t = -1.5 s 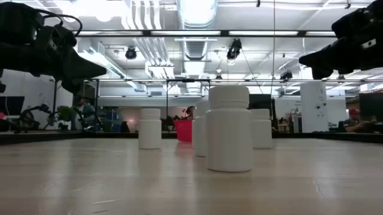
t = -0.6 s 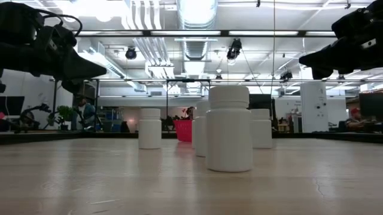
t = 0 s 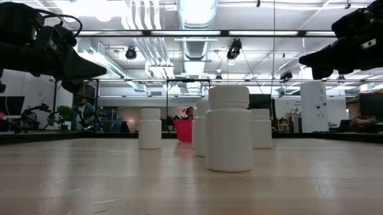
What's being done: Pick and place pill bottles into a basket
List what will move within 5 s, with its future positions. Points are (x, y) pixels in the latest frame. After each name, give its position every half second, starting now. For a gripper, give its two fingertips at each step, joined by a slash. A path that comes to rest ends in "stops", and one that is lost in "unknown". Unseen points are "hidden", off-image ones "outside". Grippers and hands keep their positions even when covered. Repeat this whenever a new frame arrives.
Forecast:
robot's left gripper: (104, 77)/(104, 77) (104, 77)/(104, 77) (104, 77)/(104, 77) (104, 77)/(104, 77) (104, 77)/(104, 77) (105, 77)/(105, 77) (105, 73)/(105, 73) (104, 22)/(104, 22) (99, 9)/(99, 9) outside outside
robot's right gripper: (300, 60)/(300, 60) (300, 60)/(300, 60) (300, 60)/(300, 60) (300, 60)/(300, 60) (300, 60)/(300, 60) (300, 60)/(300, 60) (299, 54)/(299, 54) (303, 11)/(303, 11) (304, 6)/(304, 6) outside outside

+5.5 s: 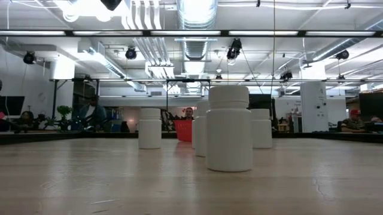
robot's left gripper: outside outside (148, 1)/outside (141, 3)/outside outside (113, 11)/(113, 11) (105, 37)/(105, 37) (103, 47)/(103, 47) stops
robot's right gripper: outside outside (251, 3)/(248, 17) (249, 15)/(247, 24) (256, 33)/(255, 38) (252, 42)/(252, 42) (252, 52)/(252, 52) (252, 53)/(251, 56) (252, 58)/(251, 70) (255, 66)/(251, 78) (259, 63)/(256, 77)

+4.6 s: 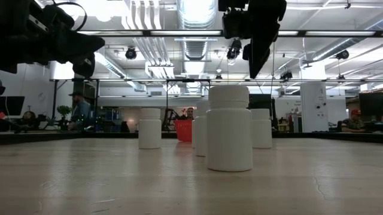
white pill bottle: (260, 128) (260, 128) (260, 128) (260, 128) (260, 128) (260, 128) (260, 128) (258, 128) (244, 110) (223, 80) (217, 73)
robot's right gripper: (257, 66)/(254, 77) (259, 64)/(257, 77) (265, 76)/(258, 89) (265, 96)/(259, 106) (254, 100)/(250, 109) (265, 112)/(259, 118) (263, 119)/(259, 124) (258, 120)/(256, 122) (241, 86)/(241, 90) (213, 62)/(215, 66) (218, 69)/(220, 73)

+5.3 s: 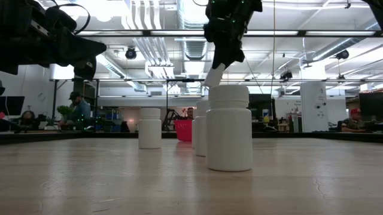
white pill bottle: (216, 73) (208, 82) (208, 97) (214, 100) (216, 86) (224, 100) hidden hidden hidden hidden hidden
robot's right gripper: (214, 68)/(217, 72) (206, 80)/(209, 83) (208, 92)/(211, 94) (213, 93)/(215, 95) (214, 80)/(217, 83) (222, 94)/(224, 96) (222, 109)/(224, 111) (221, 111)/(224, 112) (221, 110)/(224, 112) (221, 118)/(224, 119) (222, 120)/(225, 122)

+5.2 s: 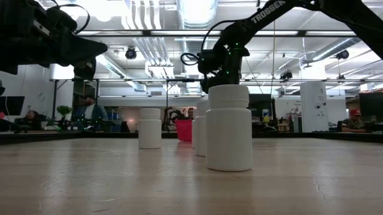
robot's left gripper: (106, 51)/(106, 51) (106, 52)/(106, 52) (106, 42)/(106, 42) (106, 31)/(106, 31) (106, 32)/(106, 32) (106, 31)/(106, 31) (108, 22)/(108, 22) (138, 10)/(138, 10) (174, 33)/(174, 32) (192, 46)/(189, 30) (189, 60)/(185, 48)
robot's right gripper: (222, 120)/(226, 122) (221, 118)/(226, 120) (214, 88)/(218, 94) (197, 61)/(200, 69) (197, 56)/(199, 65) (197, 21)/(200, 32) outside/(239, 6) (268, 18)/(268, 18) (270, 16)/(270, 16) stops

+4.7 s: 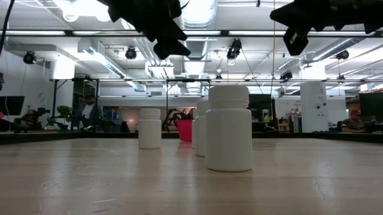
white pill bottle: (150, 128) (150, 128) (150, 128) (150, 128) (150, 128) (150, 128) (149, 128) (148, 128) (167, 103) (185, 84) (199, 78)
robot's left gripper: (189, 52)/(185, 38) (192, 70)/(188, 59) (196, 90)/(192, 86) (171, 85)/(161, 76) (165, 92)/(150, 85) (158, 113)/(142, 109) (158, 122)/(143, 121) (155, 123)/(146, 122) (167, 102)/(162, 101) (186, 80)/(184, 80) (200, 72)/(199, 71)

